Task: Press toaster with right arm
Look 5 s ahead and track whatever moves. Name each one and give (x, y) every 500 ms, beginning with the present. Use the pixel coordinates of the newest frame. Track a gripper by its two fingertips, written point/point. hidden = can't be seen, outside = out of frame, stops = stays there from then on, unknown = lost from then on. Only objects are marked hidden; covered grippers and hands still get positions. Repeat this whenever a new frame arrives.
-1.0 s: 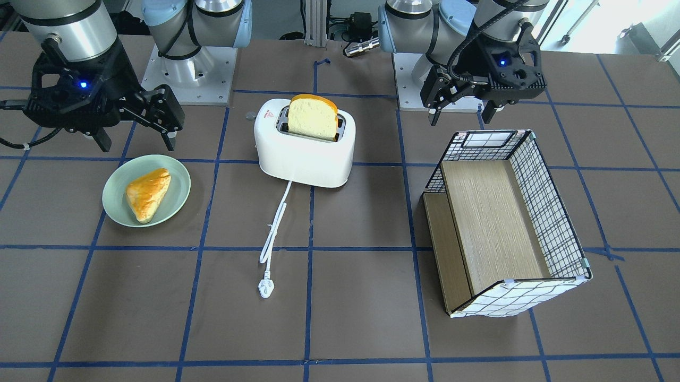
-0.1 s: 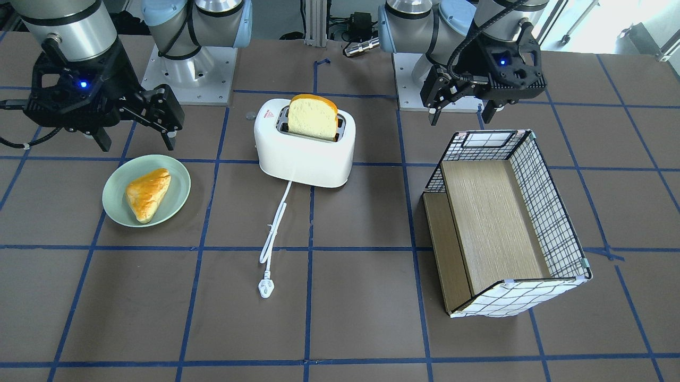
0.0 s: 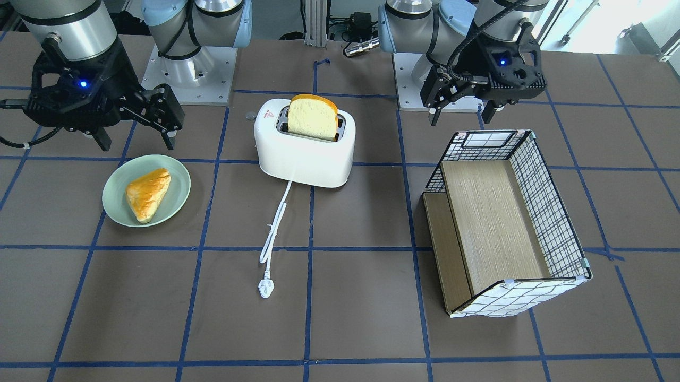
robot's right gripper: (171, 146)/(112, 147) (175, 121)/(118, 120) (186, 99)/(134, 96) (188, 99)/(137, 96) (188, 99)/(137, 96) (193, 98)/(144, 94) (213, 104)/(173, 102) (226, 109)/(212, 109) (240, 110)/(240, 110) (248, 110)/(247, 110) (249, 111)/(248, 111)

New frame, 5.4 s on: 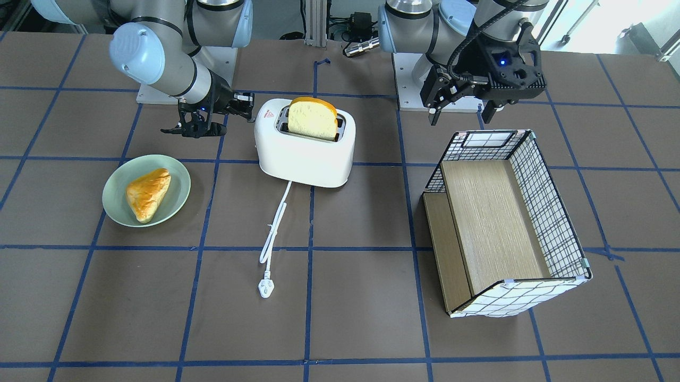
robot's right gripper: (249, 114)/(249, 114) (250, 122)/(250, 122) (251, 132)/(251, 132) (251, 138)/(251, 138) (248, 139)/(248, 139) (220, 134)/(219, 134) (182, 126)/(181, 126) (169, 135)/(159, 135) (162, 145)/(109, 146) (168, 149)/(107, 149) (175, 146)/(117, 149)

